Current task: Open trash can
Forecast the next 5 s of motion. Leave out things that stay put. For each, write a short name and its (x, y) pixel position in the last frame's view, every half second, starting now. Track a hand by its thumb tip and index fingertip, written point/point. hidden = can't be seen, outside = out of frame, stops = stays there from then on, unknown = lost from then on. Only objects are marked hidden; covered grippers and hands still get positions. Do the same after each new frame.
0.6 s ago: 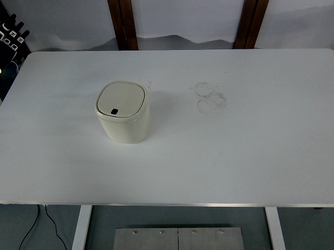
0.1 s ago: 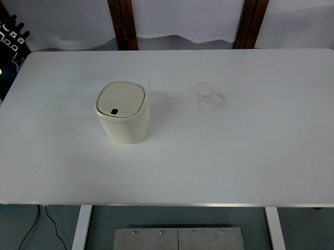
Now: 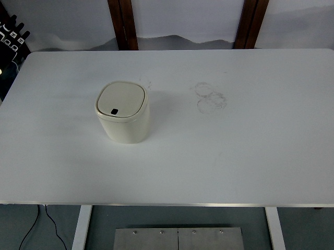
black and white robot hand: (19, 51)/(28, 32) (19, 51)/(28, 33) (18, 52)/(28, 34) (37, 49)/(45, 27) (68, 43)/(73, 16) (100, 37)/(101, 5) (106, 56)/(116, 22) (106, 82)/(127, 46) (104, 99)/(132, 64) (102, 110)/(133, 76) (101, 120)/(134, 87)

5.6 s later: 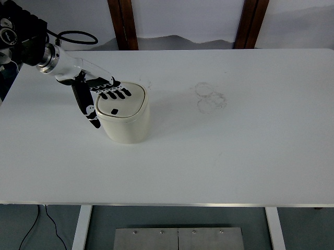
cream trash can lid: (122, 99) (122, 99) (122, 99) (122, 99) (121, 97) (121, 83) (123, 73) stops
black and white robot hand: (98, 127)/(130, 95) (98, 131)/(130, 100) (98, 133)/(130, 102) (98, 133)/(130, 102) (99, 130)/(131, 98) (104, 106)/(135, 72) (109, 72)/(137, 32) outside outside outside outside

